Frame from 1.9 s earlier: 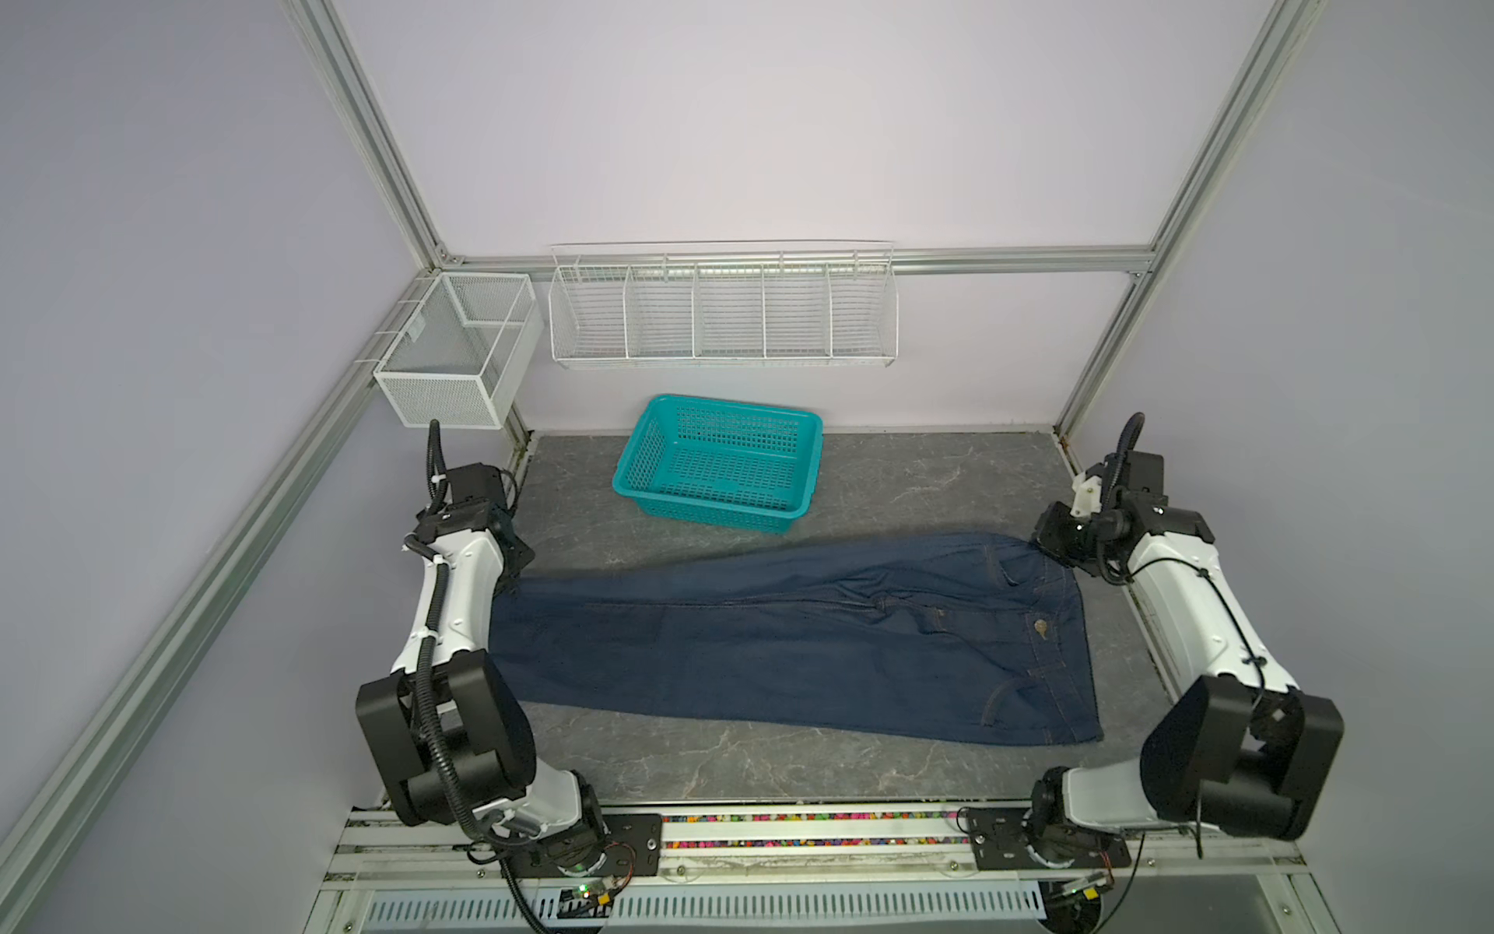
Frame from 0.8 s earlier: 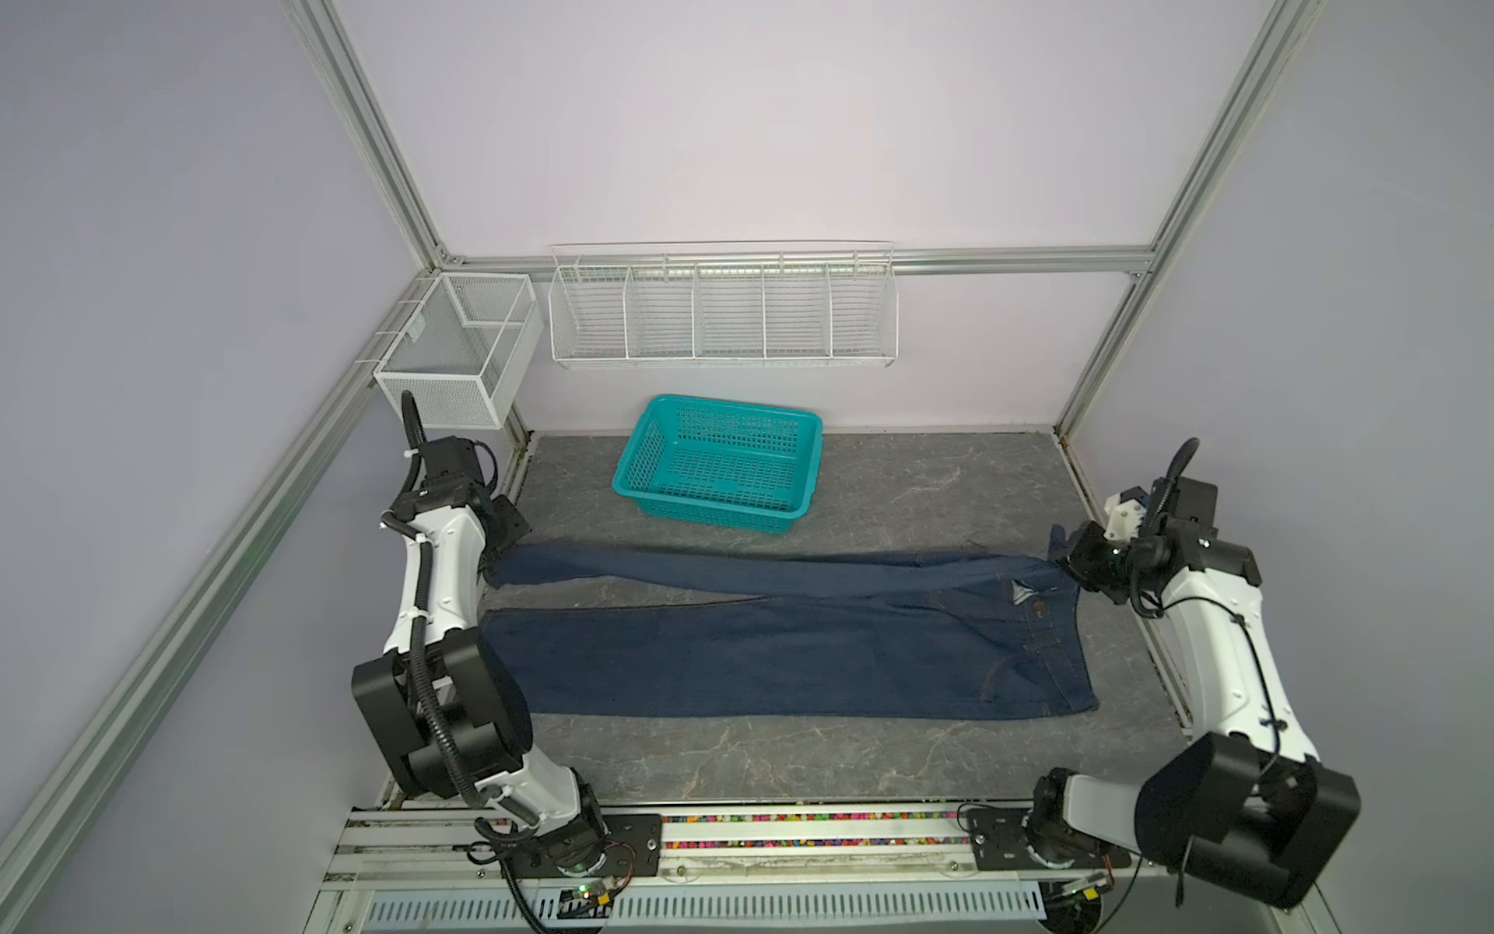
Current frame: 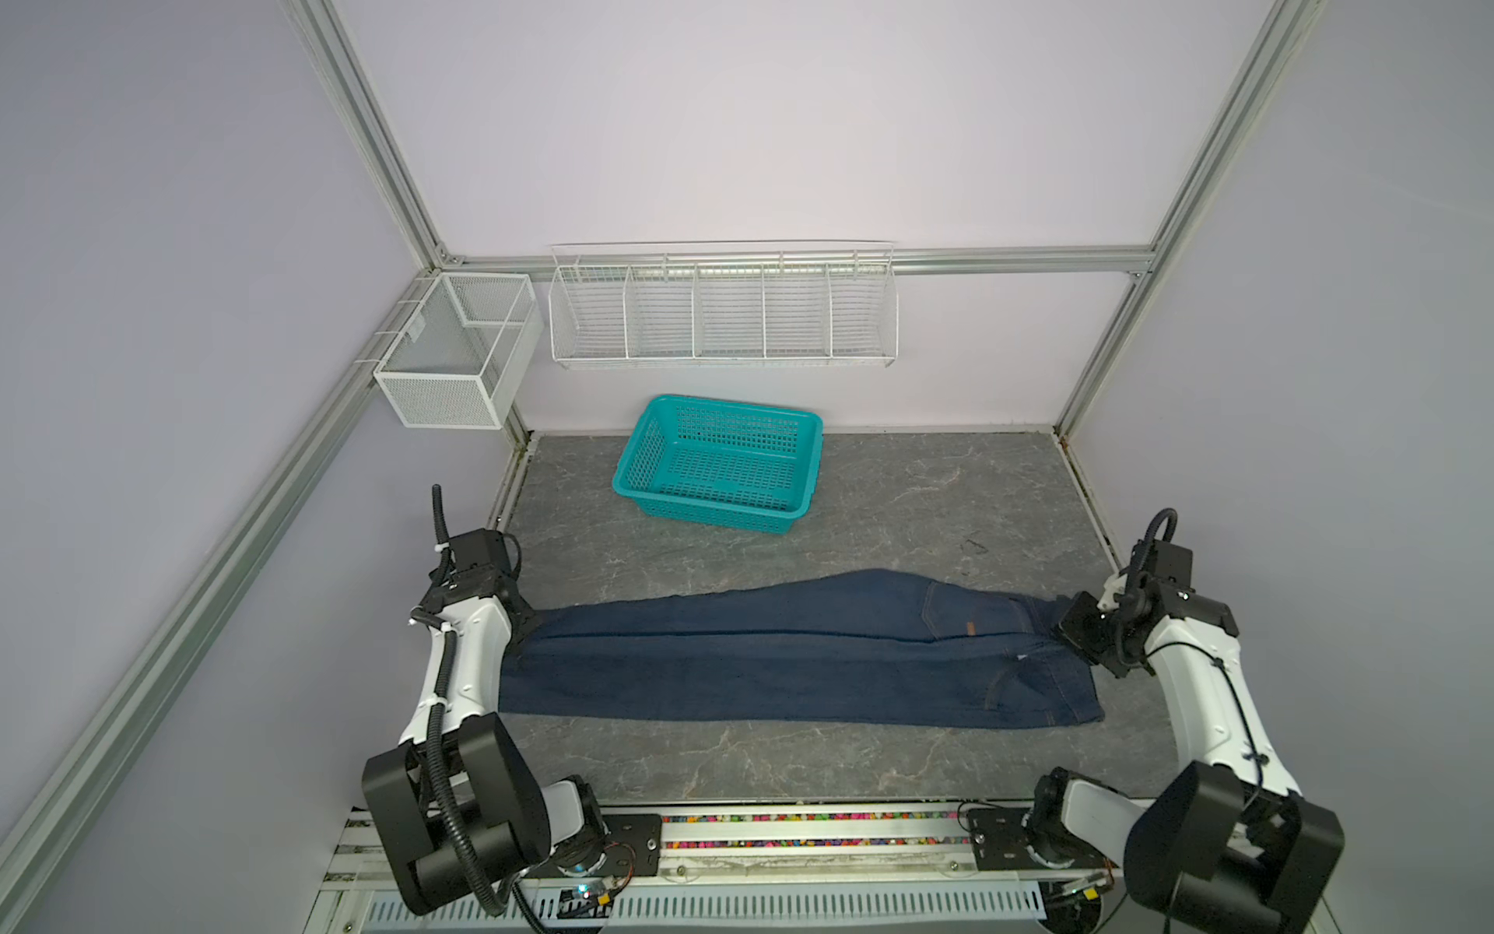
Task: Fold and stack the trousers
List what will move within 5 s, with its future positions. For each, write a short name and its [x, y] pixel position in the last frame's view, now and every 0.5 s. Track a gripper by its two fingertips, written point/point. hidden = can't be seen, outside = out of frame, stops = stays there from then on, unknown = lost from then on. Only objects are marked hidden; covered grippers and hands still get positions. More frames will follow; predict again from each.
robot's left gripper: [495, 647]/[496, 646] [477, 622]/[478, 621] [483, 678]/[483, 677] [483, 692]/[486, 688] [493, 680]/[508, 655] [558, 686]/[571, 666] [555, 660]/[573, 635] [499, 653]/[525, 620] [499, 641]/[518, 611] [509, 642]/[523, 621] [514, 629]/[516, 627]
robot's right gripper: [1062, 638]/[1064, 640] [1080, 620]/[1082, 623] [1067, 680]/[1075, 688] [1078, 677]/[1109, 713] [1024, 660]/[1053, 691] [1023, 663]/[1055, 690] [1038, 613]/[1073, 636] [959, 574]/[992, 579] [830, 632]/[854, 609] [798, 662]/[818, 633] [800, 665]/[820, 636]

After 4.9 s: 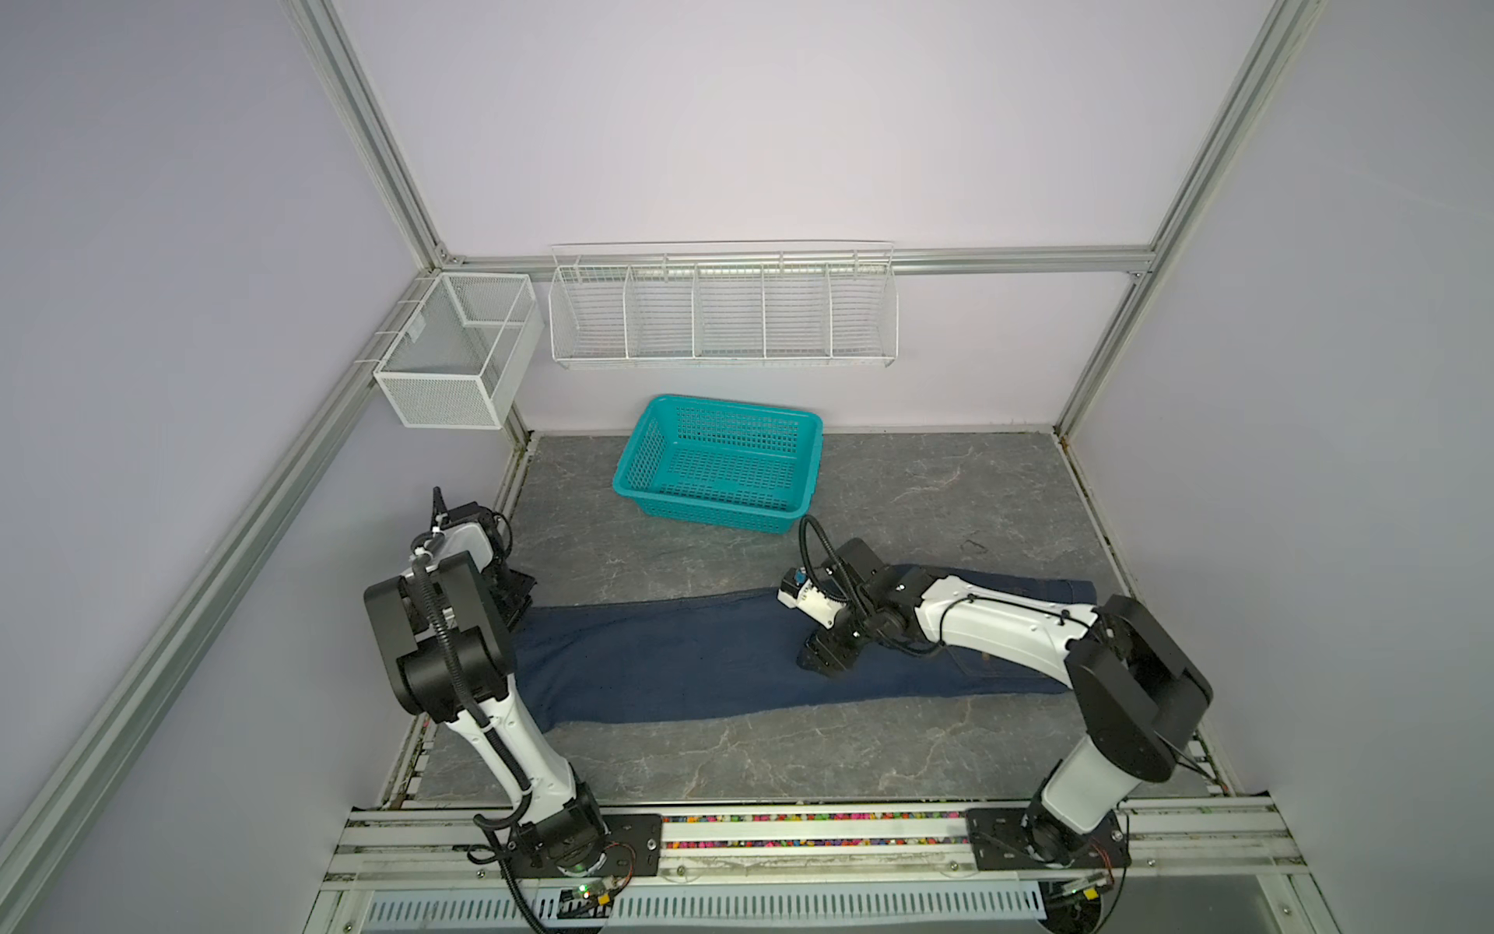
robot's left gripper: [515, 632]/[518, 626] [505, 617]/[507, 615] [503, 623]/[514, 609] [504, 624]/[511, 615] [502, 623]/[505, 619] [494, 601]/[495, 599] [495, 585]/[499, 581] [496, 596]/[508, 585] [496, 598]/[511, 583] [493, 620]/[521, 596] [486, 681]/[514, 651]
robot's right gripper: [799, 664]/[819, 635] [801, 667]/[821, 638] [803, 667]/[823, 638] [805, 670]/[825, 642] [805, 670]/[825, 643] [805, 669]/[824, 641] [812, 660]/[833, 634] [822, 648]/[846, 624] [826, 643]/[850, 620] [838, 627]/[866, 606] [857, 619]/[890, 599]

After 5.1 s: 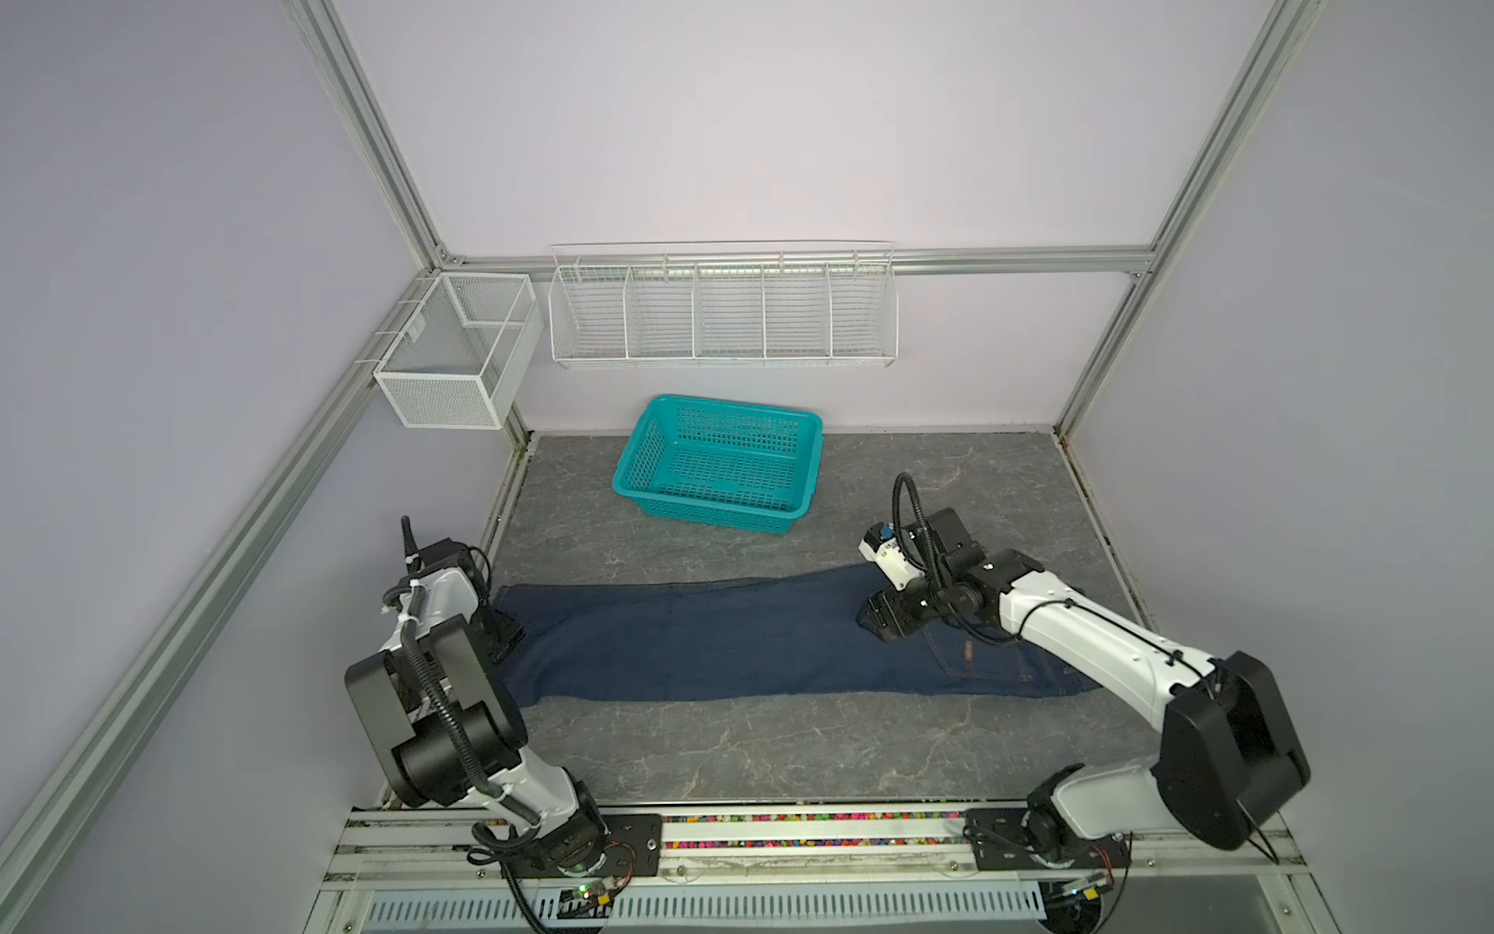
robot's left gripper: [479, 689]/[506, 658] [471, 700]/[495, 673] [491, 688]/[494, 685] [478, 667]/[479, 666] [470, 611]/[471, 610] [472, 627]/[473, 626] [465, 641]/[474, 635] [466, 621]/[499, 599] [489, 605]/[523, 582] [494, 618]/[530, 600] [506, 616]/[534, 603]
robot's right gripper: [859, 621]/[892, 601] [862, 625]/[896, 606] [866, 626]/[901, 606] [867, 626]/[902, 606] [870, 633]/[905, 613] [875, 649]/[909, 629] [874, 646]/[909, 628] [873, 640]/[913, 633] [917, 632]/[961, 639] [939, 623]/[986, 634] [930, 578]/[976, 586]

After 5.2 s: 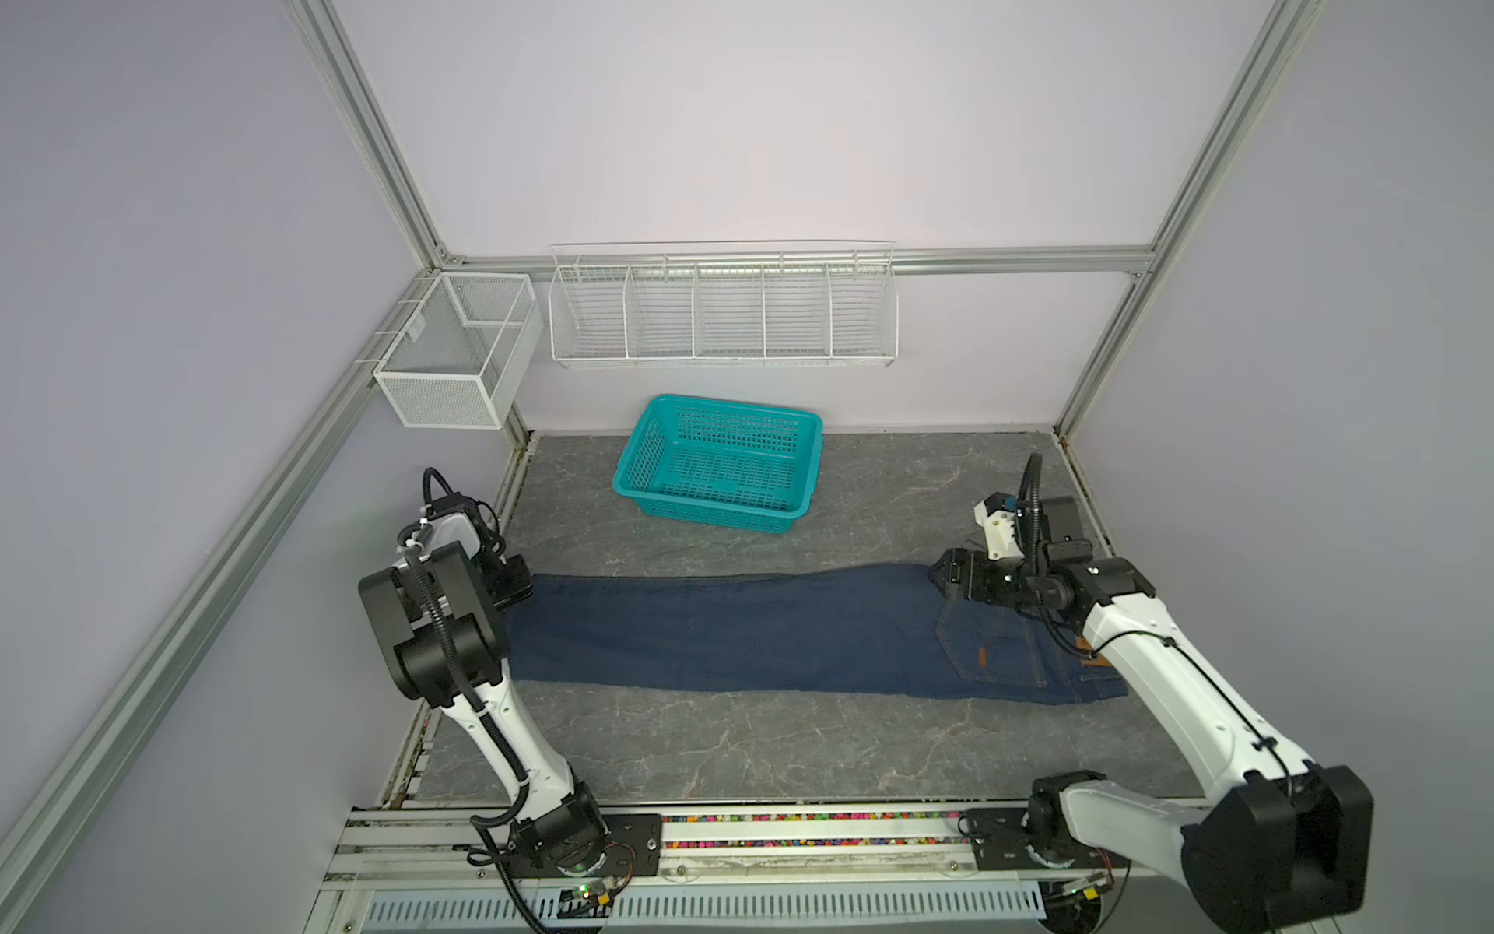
dark blue jeans: [808, 630] [808, 630] [810, 630] [843, 627] [882, 627] [893, 629] stops
robot's left gripper: [507, 615]/[532, 603] [524, 605]/[526, 604] [519, 589]/[521, 588] [651, 558]/[653, 557] [780, 568]/[781, 567] [822, 578]/[824, 577] [832, 591]/[839, 586] [847, 583]/[868, 569] [752, 595]/[782, 586] [674, 637]/[705, 630] [690, 647]/[716, 640]
robot's right gripper: [930, 574]/[977, 581] [929, 574]/[975, 582] [926, 577]/[974, 585] [926, 571]/[973, 581] [933, 580]/[978, 591] [936, 585]/[980, 597] [937, 587]/[980, 599] [935, 586]/[977, 598] [919, 592]/[958, 600] stops

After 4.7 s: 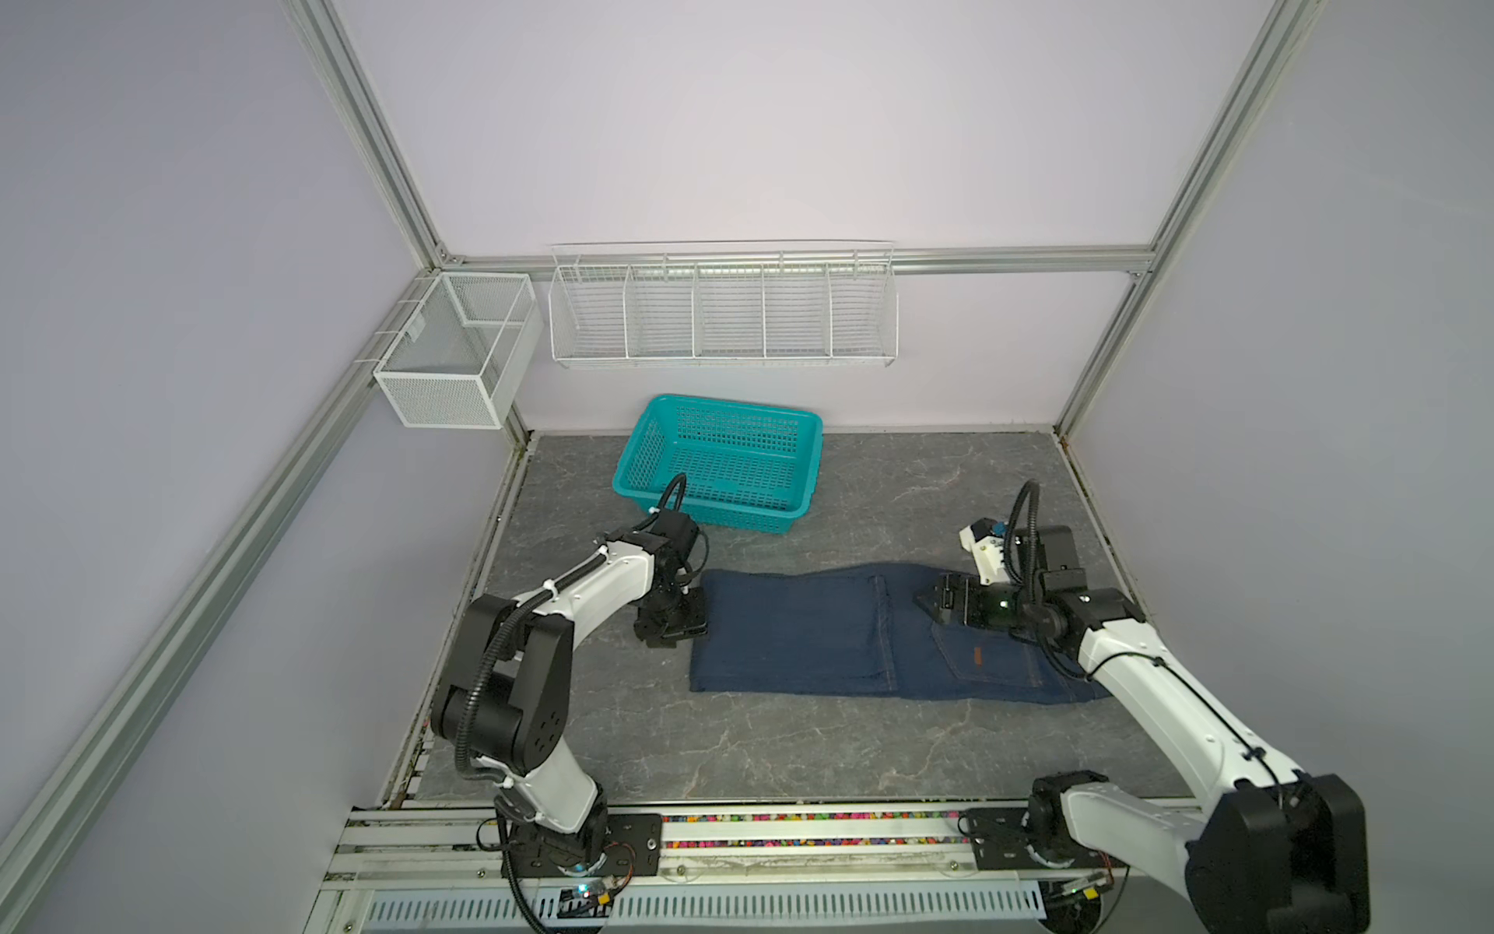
dark blue jeans: [894, 630] [894, 630] [870, 629] [824, 627] [789, 626] [810, 627] [817, 631] [824, 634] [830, 636] stops
robot's left gripper: [677, 645]/[706, 639] [696, 648]/[713, 643] [672, 633]/[673, 632] [592, 593]/[594, 593] [689, 588]/[691, 587] [812, 592]/[814, 592] [868, 615]/[870, 614] [907, 628]/[908, 628] [916, 633]/[920, 632] [923, 627]/[943, 623] [800, 615]/[825, 612]
robot's right gripper: [914, 598]/[955, 604] [917, 601]/[959, 606] [941, 603]/[988, 610] [939, 615]/[983, 622] [920, 641]/[953, 647] [912, 647]/[934, 651] [910, 645]/[929, 649] [909, 644]/[928, 648] [914, 636]/[936, 641] [943, 625]/[969, 634] [894, 631]/[916, 635]

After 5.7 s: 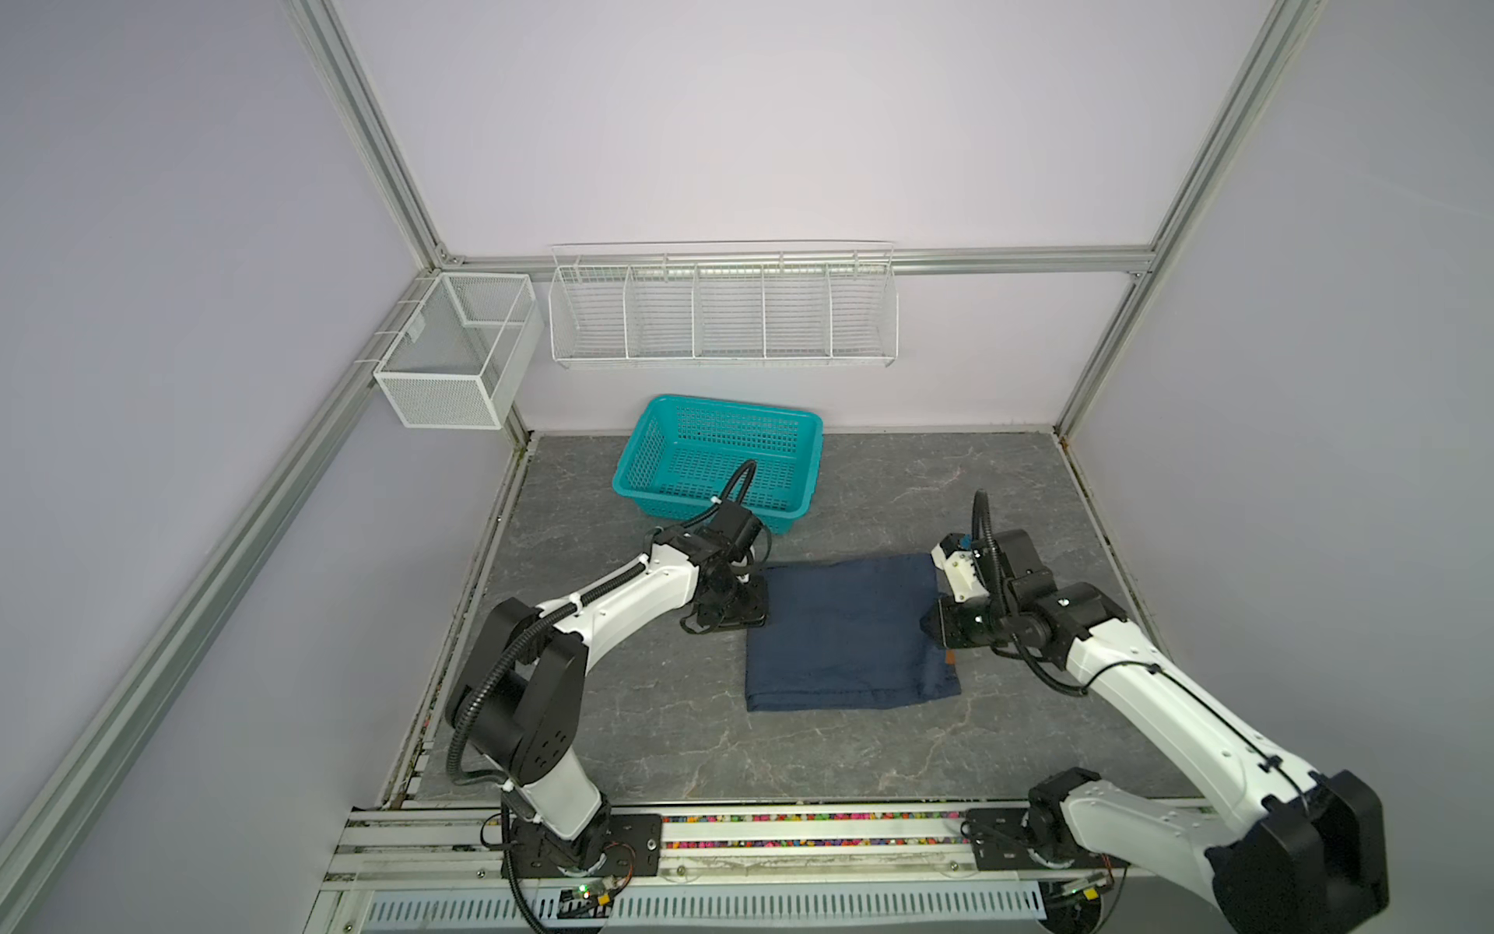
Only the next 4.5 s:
dark blue jeans: [850, 633] [855, 639] [857, 640] [857, 640] [857, 640] [857, 640] [857, 640] [870, 628] [900, 590] [938, 539]
robot's left gripper: [745, 625]/[769, 622] [749, 630]/[773, 627] [764, 607]/[786, 604] [766, 601]/[791, 598] [743, 583]/[772, 581] [708, 587]/[738, 582] [694, 594]/[730, 588] [701, 603]/[750, 590] [714, 594]/[760, 580] [716, 605]/[763, 589]
robot's right gripper: [922, 625]/[928, 625] [945, 645]/[971, 646] [927, 653]/[947, 656] [936, 672]/[967, 679] [919, 611]/[956, 611] [927, 586]/[961, 587] [872, 596]/[924, 591] [862, 620]/[916, 612] [911, 573]/[962, 571] [951, 525]/[1001, 525]

